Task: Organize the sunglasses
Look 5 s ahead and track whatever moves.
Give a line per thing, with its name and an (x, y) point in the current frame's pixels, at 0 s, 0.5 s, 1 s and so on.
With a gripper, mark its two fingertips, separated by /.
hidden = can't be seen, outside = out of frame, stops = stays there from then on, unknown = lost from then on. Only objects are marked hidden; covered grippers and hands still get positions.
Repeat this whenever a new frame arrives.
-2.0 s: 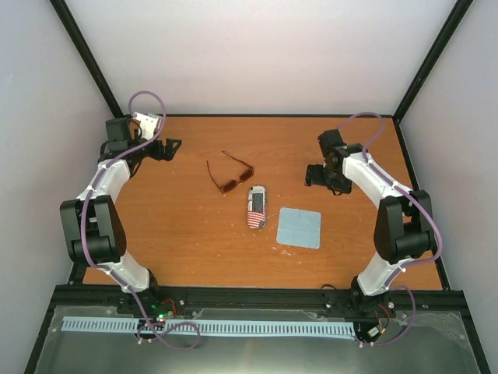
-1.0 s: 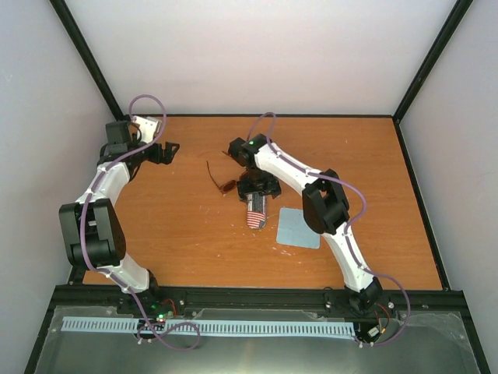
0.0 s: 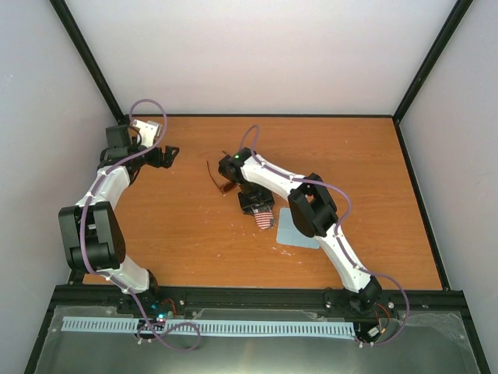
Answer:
flag-patterned glasses case: (261, 209) (258, 207) (238, 183) (234, 176) (232, 172) (231, 170) (233, 170) (237, 173) (240, 171) (250, 166) (280, 176)
robot's left gripper: (155, 142)/(178, 150) (164, 142)/(184, 151) (206, 151)/(219, 165) (213, 154)/(224, 166) (215, 155)/(225, 168) (216, 156)/(225, 169) (218, 155)/(227, 169) (224, 156)/(232, 171) (221, 158)/(231, 173) (217, 164)/(229, 178) (203, 154)/(217, 167)
robot's right gripper: (255, 214)/(270, 209) (251, 212)/(267, 207) (234, 187)/(244, 189) (229, 181)/(237, 183) (229, 176)/(237, 179) (227, 173)/(236, 176) (228, 174)/(236, 177) (232, 177)/(241, 180) (237, 172)/(246, 176) (250, 165)/(260, 169) (275, 173)/(286, 179)

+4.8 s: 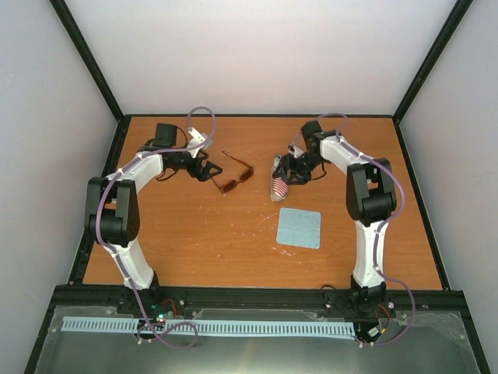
flag-patterned glasses case: (279, 178) (282, 173) (291, 173) (292, 178) (293, 184) (298, 173) (296, 162) (292, 158) stops
robot's left gripper: (208, 157)/(221, 171) (202, 154)/(216, 167) (202, 153)/(216, 166) (202, 153)/(217, 166) (202, 153)/(216, 166) (199, 154)/(213, 169) (194, 152)/(209, 167) stops
robot's right gripper: (273, 177)/(285, 183) (278, 172)/(292, 181) (293, 176)/(311, 183) (313, 187)/(324, 189) (301, 201)/(301, 201) (293, 194)/(293, 194) (285, 172)/(285, 173) (277, 170)/(277, 179) (280, 167)/(282, 182) (320, 145)/(320, 145) (317, 141)/(317, 141)

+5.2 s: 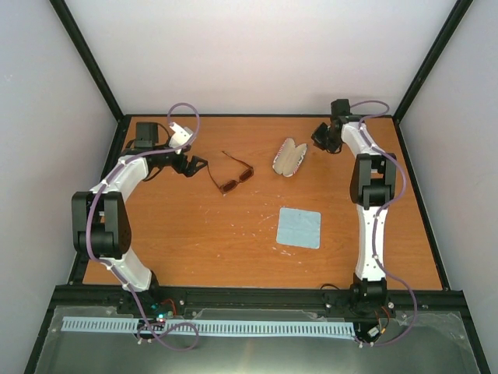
robot's left gripper: (190, 148)/(206, 163) (190, 148)/(206, 161) (191, 149)/(207, 162) (191, 149)/(207, 162) (192, 151)/(208, 165) (192, 151)/(207, 165) (191, 152)/(207, 166) (191, 152)/(207, 166) (191, 152)/(207, 165) (200, 155)/(214, 169) (197, 153)/(213, 168)
robot's right gripper: (314, 145)/(314, 145) (304, 145)/(304, 145) (297, 154)/(297, 155) (299, 144)/(299, 144) (285, 178)/(286, 178) (288, 186)/(288, 186) (290, 182)/(290, 182) (305, 172)/(305, 172) (315, 166)/(315, 166) (297, 165)/(297, 165) (286, 150)/(286, 150)

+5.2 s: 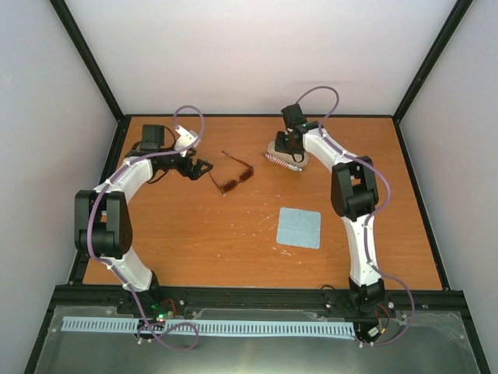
flag-patterned glasses case: (286, 156) (286, 156) (285, 160) (282, 173) (283, 179) stops
robot's left gripper: (196, 153)/(211, 167) (191, 152)/(208, 165) (191, 153)/(208, 166) (192, 157)/(208, 170) (192, 155)/(208, 168) (208, 155)/(222, 171) (230, 161)/(239, 179) (230, 157)/(240, 175) (230, 158)/(240, 175) (252, 174)/(256, 185) (272, 202)/(274, 209)
robot's right gripper: (283, 148)/(283, 148) (280, 155)/(280, 155) (279, 162)/(279, 162) (276, 177)/(276, 177) (275, 180)/(280, 180) (292, 169)/(298, 170) (318, 215)/(330, 217) (312, 212)/(321, 213) (314, 213)/(316, 214) stops

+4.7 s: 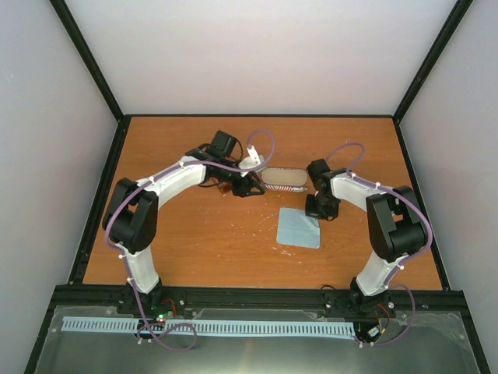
robot's left gripper: (261, 184)/(264, 193) (274, 206)/(276, 213) (279, 204)/(281, 209) (283, 208)/(285, 214) (286, 211)/(287, 214) (286, 213)/(286, 213) (284, 211)/(284, 211) (284, 209)/(284, 209) (282, 214)/(282, 214) (283, 216)/(283, 216) (282, 223)/(282, 224)
robot's right gripper: (316, 217)/(316, 217) (317, 216)/(317, 216) (317, 215)/(317, 215) (317, 217)/(318, 217) (318, 218)/(318, 218) (318, 217)/(318, 217) (317, 212)/(317, 212) (316, 214)/(316, 214) (316, 215)/(316, 215) (317, 221)/(317, 221) (316, 229)/(316, 229)

